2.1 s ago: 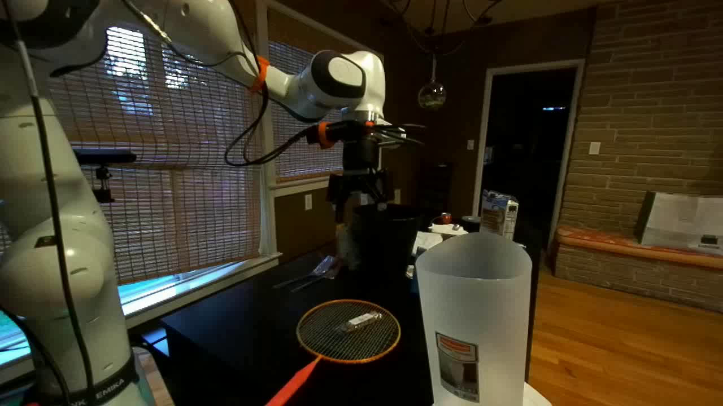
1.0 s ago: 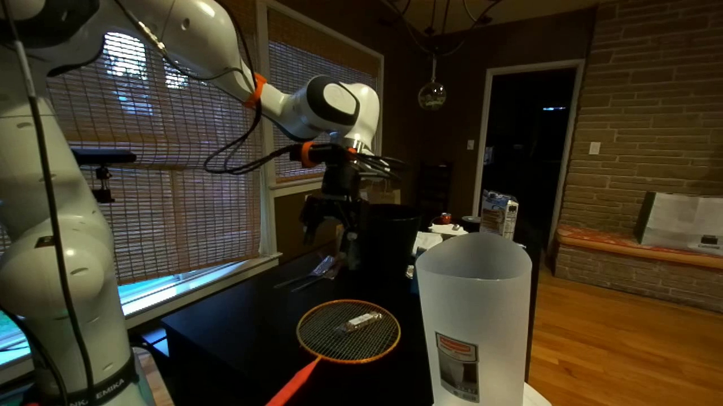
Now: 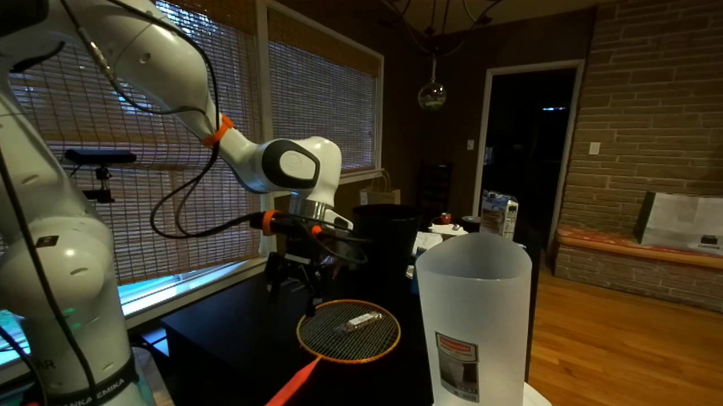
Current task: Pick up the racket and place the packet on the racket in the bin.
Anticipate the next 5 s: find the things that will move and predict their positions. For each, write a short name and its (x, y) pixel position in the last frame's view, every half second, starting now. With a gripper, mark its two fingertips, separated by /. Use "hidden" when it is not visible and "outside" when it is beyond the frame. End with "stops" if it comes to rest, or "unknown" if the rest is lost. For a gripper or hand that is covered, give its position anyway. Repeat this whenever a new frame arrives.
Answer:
gripper: (310, 316)/(276, 305) (303, 338)/(269, 327) (311, 335)/(277, 326) (313, 344)/(282, 332) (314, 355)/(283, 342) (311, 361)/(280, 349) (324, 361)/(292, 352) (324, 369)/(293, 360) (317, 370)/(302, 366) stops

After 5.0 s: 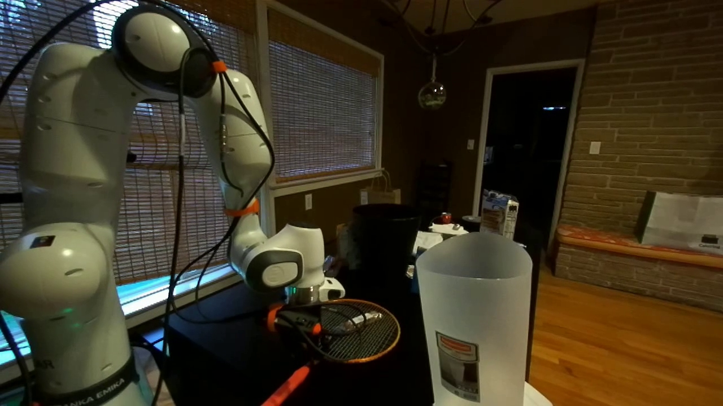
gripper: (315, 370)/(301, 366) (311, 369)/(305, 367) (316, 370)/(310, 368) (318, 368)/(312, 366) (318, 372)/(312, 369) (321, 374)/(307, 369) (328, 373)/(299, 362) (328, 372)/(302, 362) (330, 366)/(308, 359) (328, 363)/(317, 360) (335, 361)/(311, 353)

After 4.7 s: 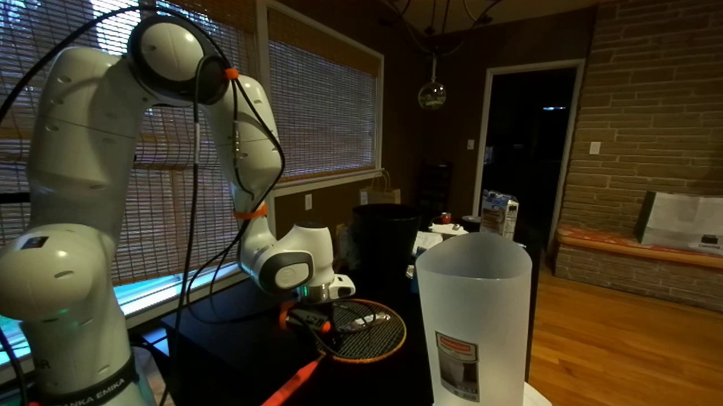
orange badminton racket: (342, 342) (345, 341) (347, 339) (348, 338) (349, 337) (350, 335) (351, 330) (351, 323) (351, 314) (353, 304) (353, 296)
small white packet: (367, 321) (369, 319) (370, 318) (370, 316) (371, 316) (373, 314) (375, 308) (371, 300) (368, 292) (370, 283) (370, 276)
gripper: (330, 363)/(316, 359) (337, 360)/(309, 351) (335, 358)/(315, 352) (333, 356)/(329, 354) (333, 355)/(330, 354) (333, 354)/(330, 353) (335, 349)/(332, 348) (334, 340)/(330, 339) (334, 329)/(330, 328) (337, 318)/(333, 318) (336, 305)/(332, 304)

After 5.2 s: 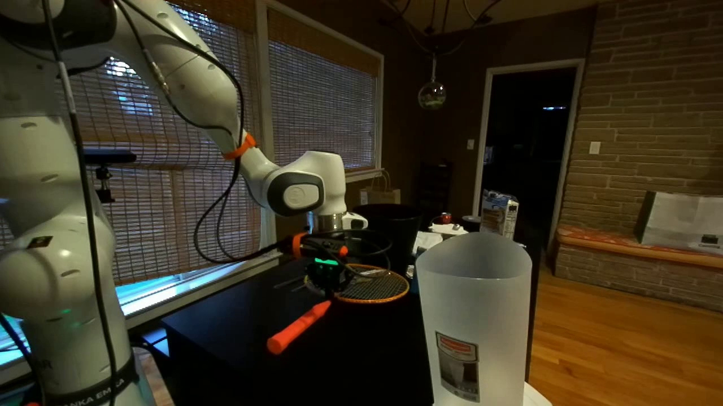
orange badminton racket: (352, 293) (354, 291) (360, 273) (359, 255) (360, 242) (360, 229) (362, 229) (364, 223) (368, 213) (371, 211) (375, 207)
small white packet: (369, 274) (370, 273) (377, 255) (375, 239) (376, 228) (376, 217) (377, 216) (379, 211) (381, 203) stops
gripper: (335, 304)/(331, 304) (336, 303)/(332, 302) (346, 284)/(342, 284) (353, 265)/(349, 265) (356, 248)/(352, 248) (359, 235)/(355, 236) (359, 239)/(355, 239) (365, 229)/(361, 230) (370, 219)/(366, 220) (374, 215)/(370, 215) (379, 208)/(375, 209)

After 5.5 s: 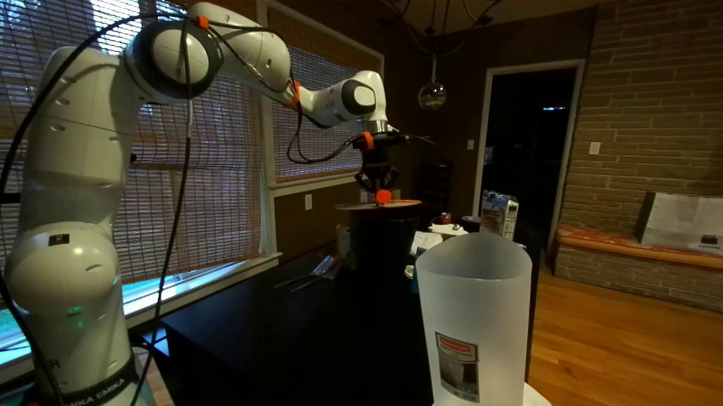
orange badminton racket: (380, 203) (384, 202) (384, 199) (384, 194) (385, 191) (389, 187) (395, 183) (399, 178) (397, 175) (384, 193) (366, 224)
gripper: (383, 204)/(380, 205) (388, 202)/(385, 202) (387, 198)/(383, 199) (386, 191)/(383, 191) (387, 188)/(383, 188) (393, 182)/(389, 182) (399, 178)/(396, 179) (401, 175)/(397, 176) (400, 171)/(397, 171) (385, 190)/(382, 190) (365, 229)/(361, 229)

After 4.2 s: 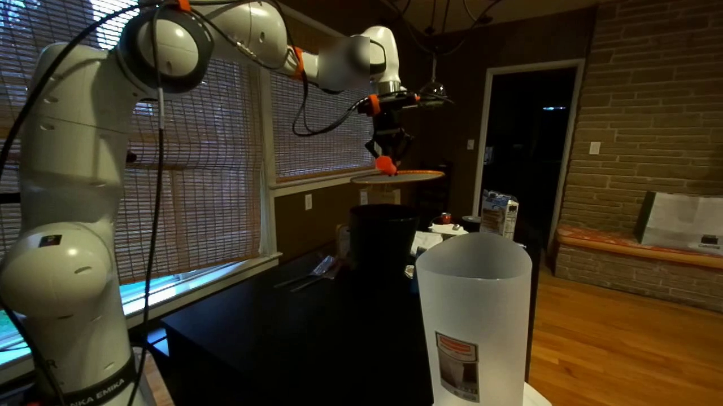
orange badminton racket: (395, 174) (377, 205) (358, 237) (332, 273) (328, 292) (326, 315) (323, 332) (322, 336) (321, 340) stops
gripper: (396, 176)/(393, 176) (378, 204)/(374, 203) (355, 246)/(351, 245) (322, 288)/(318, 287) (317, 312)/(313, 311) (316, 335)/(312, 334) (312, 351)/(308, 350) (308, 361)/(304, 361) (306, 366)/(302, 365) (308, 368)/(295, 365) (323, 337)/(295, 332)

